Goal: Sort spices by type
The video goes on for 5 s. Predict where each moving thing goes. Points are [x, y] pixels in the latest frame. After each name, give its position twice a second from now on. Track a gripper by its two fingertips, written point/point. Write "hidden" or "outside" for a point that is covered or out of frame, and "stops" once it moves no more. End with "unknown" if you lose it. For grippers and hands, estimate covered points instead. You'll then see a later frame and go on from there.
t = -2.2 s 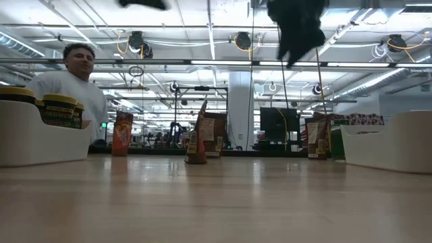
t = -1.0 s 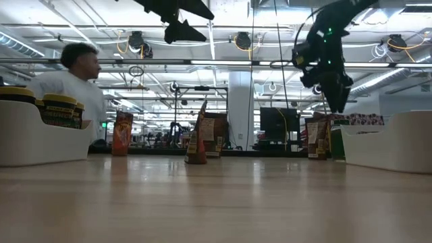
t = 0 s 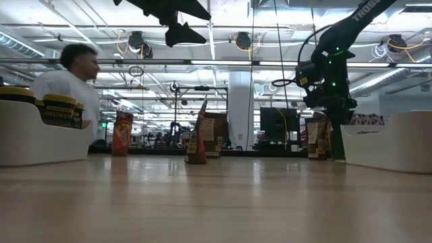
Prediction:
green-labelled glass spice jar: [340, 140] [349, 138] [322, 111] [287, 77] [257, 65] [227, 60] [207, 64] [204, 82] [203, 100] [207, 112] [209, 114]
robot's left gripper: [206, 42]/[210, 19] [207, 40]/[210, 17] [203, 27]/[205, 2] [194, 18]/outside [191, 20]/outside [188, 17]/outside [184, 17]/outside [141, 49]/[130, 21] [123, 59]/[110, 34] [122, 63]/[110, 38] [122, 64]/[110, 39]
robot's right gripper: [338, 137]/[343, 136] [345, 133]/[349, 132] [336, 106]/[339, 107] [288, 56]/[292, 63] [263, 52]/[268, 63] [228, 40]/[239, 58] [198, 51]/[210, 67] [206, 66]/[214, 78] [209, 92]/[217, 100] [211, 105]/[218, 111] [213, 104]/[218, 111]

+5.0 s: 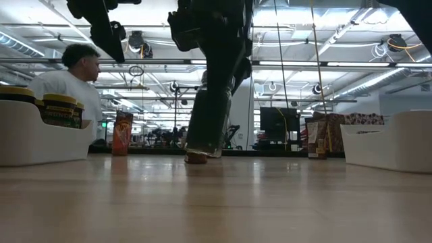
green-labelled glass spice jar: [209, 114] [213, 129] [213, 129] [213, 129] [213, 129] [213, 129] [215, 129] stops
robot's left gripper: [122, 64]/[110, 39] [122, 64]/[110, 39] [122, 64]/[110, 39] [157, 40]/[149, 6] [203, 41]/[195, 12] [231, 88]/[223, 65] [227, 101]/[219, 90] [224, 105]/[215, 96] [224, 114]/[217, 107] [229, 109]/[226, 102] [230, 109]/[226, 103]
robot's right gripper: [213, 104]/[218, 111] [210, 102]/[218, 112] [213, 68]/[219, 83] [248, 13]/[249, 28] outside outside/[321, 3] outside/[315, 4] outside/[313, 2] stops

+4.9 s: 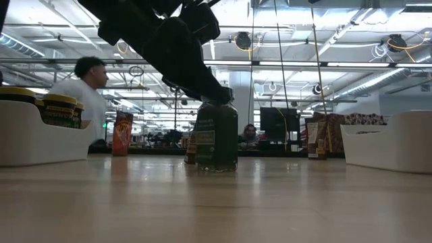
green-labelled glass spice jar: [217, 129] [217, 129] [216, 59] [144, 2] hidden hidden hidden hidden hidden hidden hidden
robot's left gripper: [230, 109]/[227, 102] [229, 108]/[227, 103] [226, 49]/[223, 34] outside outside outside outside outside outside outside outside
robot's right gripper: outside/[311, 1] outside/[311, 1] outside/[311, 1] outside outside outside outside outside outside outside outside

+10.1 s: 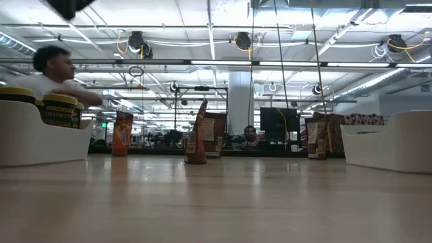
robot's left gripper: [73, 20]/outside [65, 64]/[28, 49] [45, 84]/outside [23, 98]/outside [0, 95]/outside [18, 63]/outside [86, 31]/[46, 3] [95, 29]/[59, 2] [152, 15]/outside [186, 24]/outside [199, 48]/[197, 32]
robot's right gripper: outside outside outside outside outside outside outside outside outside outside/[254, 19] [256, 26]/[259, 40]

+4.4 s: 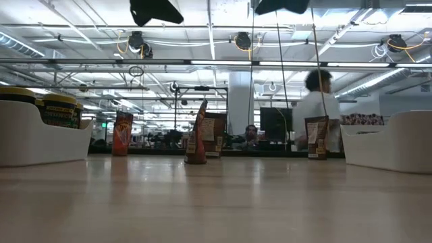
orange taco seasoning packet: [197, 134] [197, 134] [197, 134] [197, 134] [197, 134] [197, 134] [195, 133] [193, 131] [205, 119] [234, 86] [268, 57]
robot's left gripper: [182, 22]/outside [198, 43]/[195, 26] [206, 54]/[209, 36] [206, 53]/[221, 35] [202, 73]/[222, 64] [193, 94]/[214, 89] [187, 109]/[207, 106] [188, 115]/[205, 113] [197, 115]/[197, 115] [224, 70]/[224, 70] [261, 40]/[261, 40]
robot's right gripper: outside/[258, 12] [253, 24]/[257, 41] [267, 30]/[266, 33] [279, 53]/[278, 53] [284, 55]/[284, 55] [286, 57]/[286, 57] [286, 56]/[286, 56] [285, 56]/[285, 56] [285, 56]/[285, 56] [287, 40]/[287, 40] [296, 22]/[296, 22]

